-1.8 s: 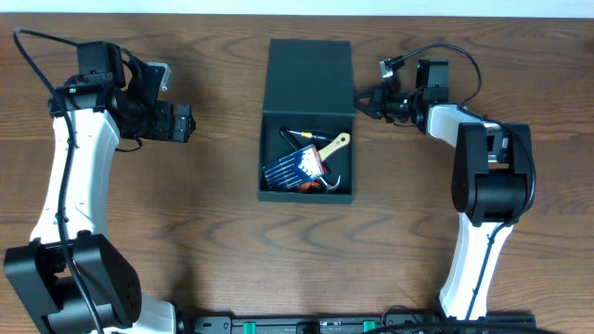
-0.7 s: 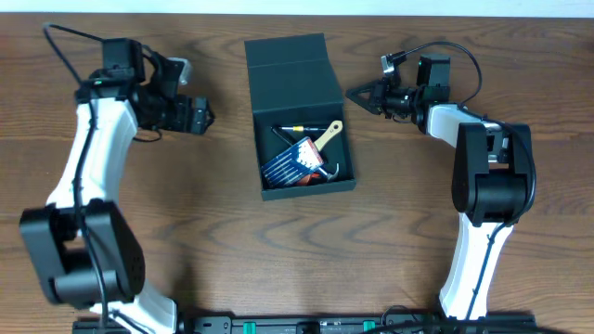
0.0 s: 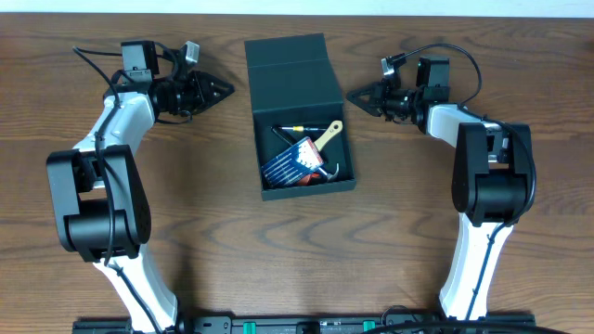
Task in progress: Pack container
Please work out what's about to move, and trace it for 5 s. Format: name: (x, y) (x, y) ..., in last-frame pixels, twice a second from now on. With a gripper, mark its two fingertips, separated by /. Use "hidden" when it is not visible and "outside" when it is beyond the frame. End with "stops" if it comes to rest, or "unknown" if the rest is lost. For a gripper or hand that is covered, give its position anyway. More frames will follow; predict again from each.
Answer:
dark teal box with hinged lid: (299, 118) (299, 118) (299, 118) (299, 118) (299, 118) (298, 118) (296, 119) (295, 116) (295, 112) (295, 108) (292, 99)
robot's left gripper: (227, 91)/(232, 88) (229, 87)/(229, 86) (236, 89)/(236, 88) (248, 100)/(248, 99) (255, 102)/(255, 102) (266, 102)/(267, 102) (267, 99)/(267, 99) (267, 93)/(267, 93) (267, 88)/(267, 88) stops
robot's right gripper: (348, 95)/(348, 95) (349, 95)/(349, 95) (352, 98)/(352, 98) (337, 102)/(337, 102) (336, 101)/(336, 101) (333, 100)/(333, 100) (330, 99)/(330, 99) (330, 98)/(330, 98) (330, 95)/(330, 95) (330, 94)/(330, 94) (330, 83)/(330, 83)

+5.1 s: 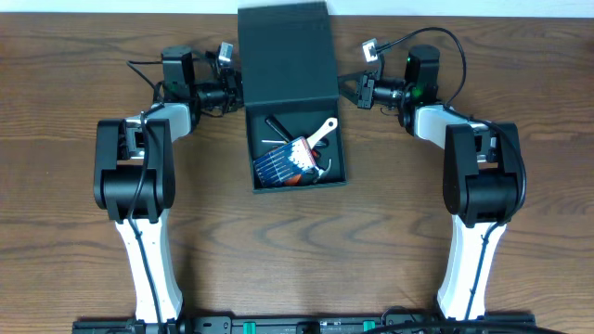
dark teal box with hinged lid: (291, 96) (288, 92) (291, 111) (294, 131) (297, 150) stops
robot's left gripper: (267, 83)/(268, 83) (267, 73)/(267, 73) (267, 64)/(267, 64) (271, 53)/(272, 53) (280, 59)/(281, 58) (224, 59)/(244, 48) (164, 88)/(203, 79) (130, 104)/(177, 95) (136, 114)/(184, 107) (130, 122)/(183, 116) (134, 132)/(186, 126)
robot's right gripper: (330, 83)/(330, 83) (330, 79)/(330, 79) (329, 80)/(329, 80) (329, 81)/(329, 80) (342, 76)/(345, 75) (347, 72)/(350, 75) (350, 64)/(362, 77) (371, 77)/(401, 90) (354, 97)/(398, 93) (326, 116)/(326, 116) (310, 144)/(310, 144)

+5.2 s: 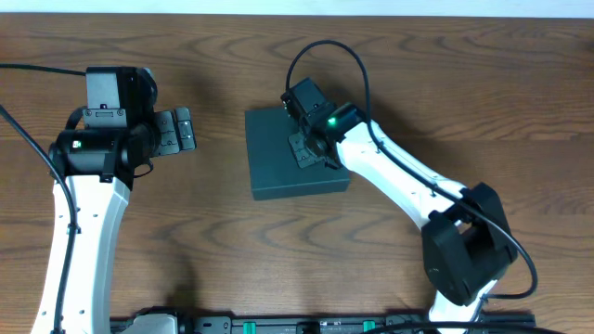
robot's left gripper: (134, 132)/(186, 126) (134, 132)/(186, 126) (133, 130)/(186, 127) (153, 152)/(201, 153) (158, 154)/(209, 162) (152, 173)/(206, 182) stops
robot's right gripper: (310, 149)/(310, 149) (304, 145)/(309, 143) (347, 98)/(390, 95) (384, 113)/(427, 114) (405, 140)/(453, 146) (410, 184)/(461, 191) (411, 184)/(461, 191) (413, 185)/(464, 189) (420, 184)/(470, 182) (417, 185)/(466, 186) (417, 185)/(466, 185)

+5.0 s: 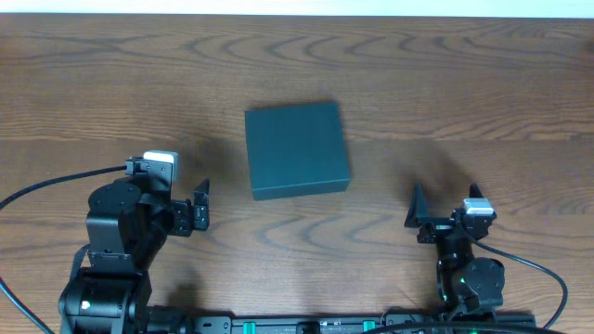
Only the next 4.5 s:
robot's left gripper: (153, 173)/(206, 182) (153, 173)/(206, 182) (142, 198)/(198, 208) (134, 180)/(192, 184) (152, 182)/(204, 187) (165, 185)/(215, 193) stops

